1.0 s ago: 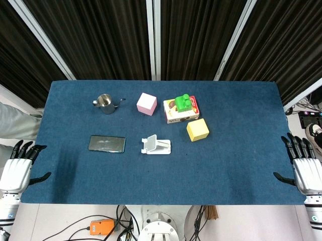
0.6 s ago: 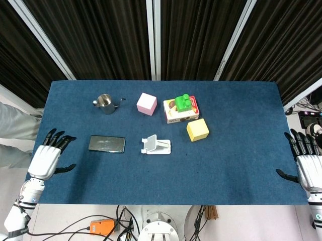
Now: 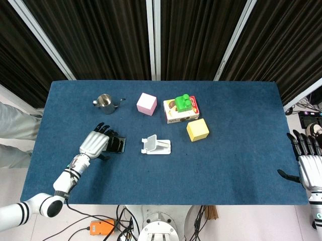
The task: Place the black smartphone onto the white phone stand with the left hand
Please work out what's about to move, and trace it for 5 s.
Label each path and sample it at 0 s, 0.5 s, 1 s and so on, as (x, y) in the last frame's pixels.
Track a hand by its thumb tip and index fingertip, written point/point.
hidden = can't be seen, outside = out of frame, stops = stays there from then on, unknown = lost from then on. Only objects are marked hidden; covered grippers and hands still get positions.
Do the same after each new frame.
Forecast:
black smartphone: (107, 144) (107, 144) (108, 146) (112, 143) (119, 138) (146, 139) (154, 138) (154, 140) stops
left robot hand: (109, 158)/(118, 134) (109, 156)/(118, 134) (111, 156)/(116, 134) (117, 152)/(119, 132) (126, 147)/(126, 128) (152, 148)/(152, 128) (160, 148)/(159, 127) (161, 149)/(160, 129) (162, 150)/(160, 126) (155, 150)/(152, 118) (112, 150)/(111, 115)
right robot hand: (278, 170)/(287, 133) (278, 170)/(289, 134) (279, 171)/(290, 135) (279, 171)/(290, 135) (280, 171)/(291, 135) (281, 173)/(293, 137) (282, 174)/(294, 138) (283, 175)/(295, 138) (284, 174)/(296, 138) (285, 173)/(298, 138) (285, 172)/(299, 136)

